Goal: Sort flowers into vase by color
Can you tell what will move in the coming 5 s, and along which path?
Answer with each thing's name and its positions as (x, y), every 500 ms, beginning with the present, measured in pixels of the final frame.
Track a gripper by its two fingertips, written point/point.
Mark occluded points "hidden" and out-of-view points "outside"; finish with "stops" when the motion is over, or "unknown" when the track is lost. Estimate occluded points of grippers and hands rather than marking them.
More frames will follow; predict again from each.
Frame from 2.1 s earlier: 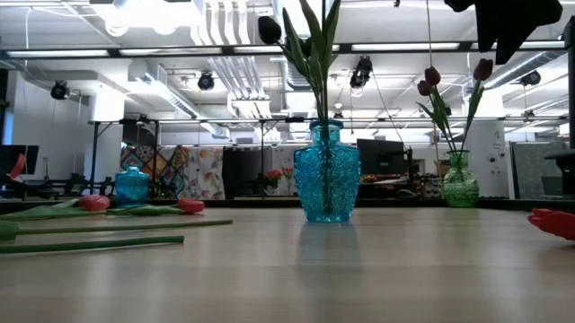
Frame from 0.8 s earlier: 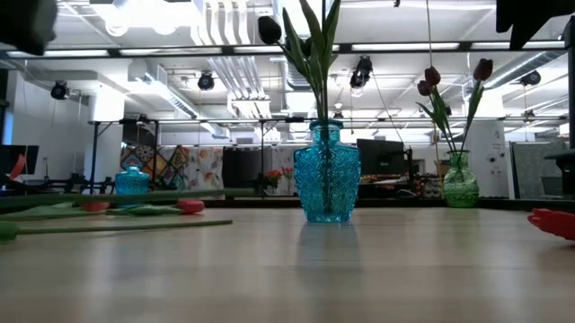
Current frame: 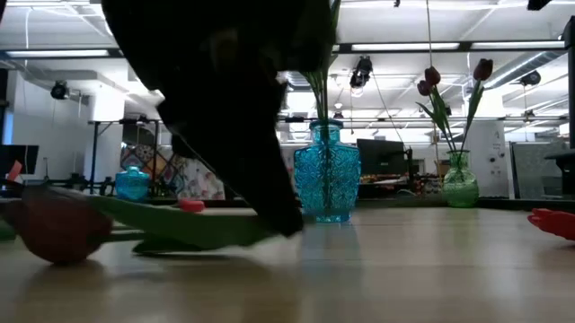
dark red tulip: (207, 224) (253, 227) (256, 233) (256, 236) (256, 236) (256, 236) (262, 234) (297, 146) (346, 14) hidden hidden
robot's left gripper: (282, 216)/(282, 216) (302, 198)/(312, 200) (211, 45)/(202, 16) (95, 1)/outside (32, 78)/(11, 65) (34, 156)/(28, 146) (56, 142)/(57, 125) (110, 19)/outside (123, 32)/(124, 25) (117, 42)/(117, 35) (135, 47)/(137, 40)
robot's right gripper: outside outside outside outside (354, 38)/(342, 99) (261, 166)/(267, 178) (212, 215)/(224, 213) (253, 107)/(253, 108) outside outside outside

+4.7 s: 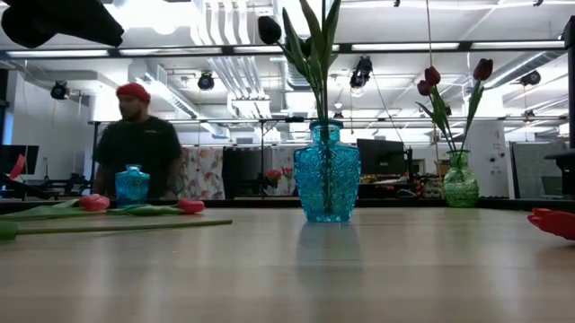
dark red tulip: hidden hidden (421, 13) (432, 19) (427, 21) (419, 20) hidden hidden hidden (346, 9) (332, 9)
robot's left gripper: (120, 42)/(120, 35) (157, 69)/(162, 63) (186, 86)/(194, 83) (179, 91)/(186, 90) (170, 90)/(177, 90) outside outside outside outside outside outside
robot's right gripper: outside outside outside outside (412, 1)/(413, 1) outside outside outside outside outside outside

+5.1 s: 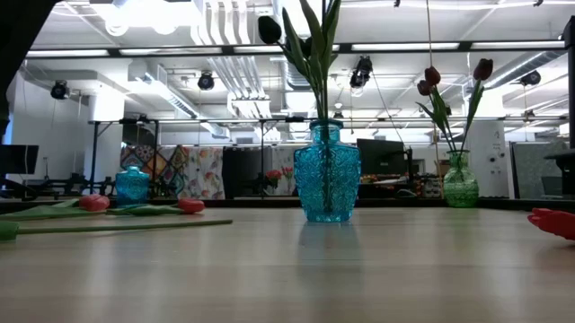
dark red tulip: (329, 9) (322, 11) (406, 22) (451, 29) (447, 52) (446, 70) (450, 93) (452, 107) (454, 106) (453, 99) (449, 111)
robot's right gripper: outside outside outside (442, 5)/(442, 5) (446, 31)/(446, 31) (443, 48)/(443, 48) (446, 70)/(446, 70) (450, 85)/(451, 84) (445, 86)/(457, 85) (437, 70)/(458, 69) (428, 70)/(453, 70)

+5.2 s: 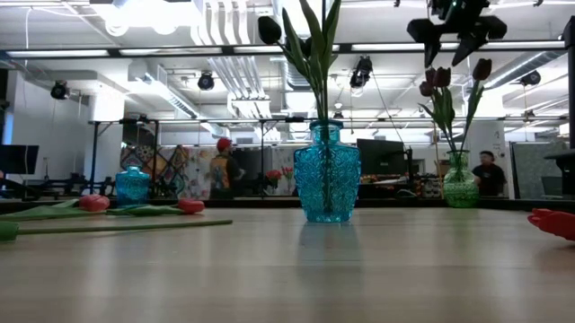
pink tulip: (148, 209) (148, 209) (148, 209) (148, 209) (148, 209) (148, 209) (146, 209) (136, 209) (132, 210) stops
robot's left gripper: outside outside (187, 1)/outside (153, 81)/(163, 74) (134, 133)/(138, 132) (152, 172)/(160, 172) (172, 193)/(189, 191) (165, 212)/(175, 211) (168, 193)/(177, 193) (156, 210)/(164, 210) (156, 197)/(161, 197)
robot's right gripper: (429, 68)/(453, 67) (404, 12)/(420, 25) outside outside outside outside outside outside outside outside outside

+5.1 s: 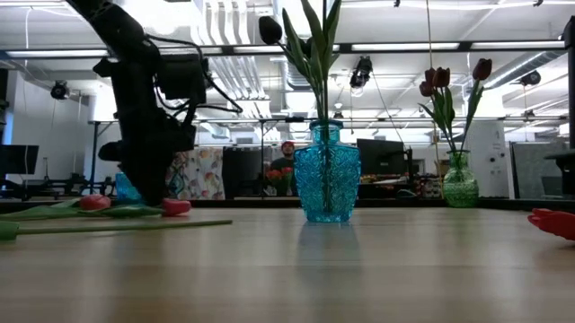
pink tulip: (129, 210) (124, 212) (135, 137) (150, 94) (153, 83) (149, 93) (146, 110) (144, 128) (143, 128) (146, 125) (157, 124)
robot's left gripper: (152, 201)/(157, 201) (146, 218)/(147, 218) (179, 125)/(179, 125) (153, 45)/(153, 45) (158, 49)/(158, 49) (158, 64)/(158, 64) (154, 87)/(154, 87) (149, 108)/(157, 110) (139, 99)/(156, 101) stops

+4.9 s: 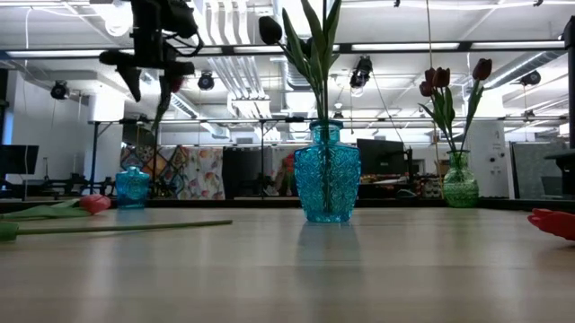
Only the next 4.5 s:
pink tulip: (52, 211) (52, 211) (52, 211) (52, 211) (52, 211) (52, 211) (55, 209) (78, 183) (134, 94) (137, 47)
robot's left gripper: (138, 101)/(162, 105) (133, 82)/(156, 85) (140, 57)/(164, 56) (172, 9)/outside (97, 83)/(116, 74) (56, 181)/(76, 186) (65, 212)/(80, 217) (117, 187)/(117, 187) (149, 61)/(149, 61) (139, 29)/(139, 29)

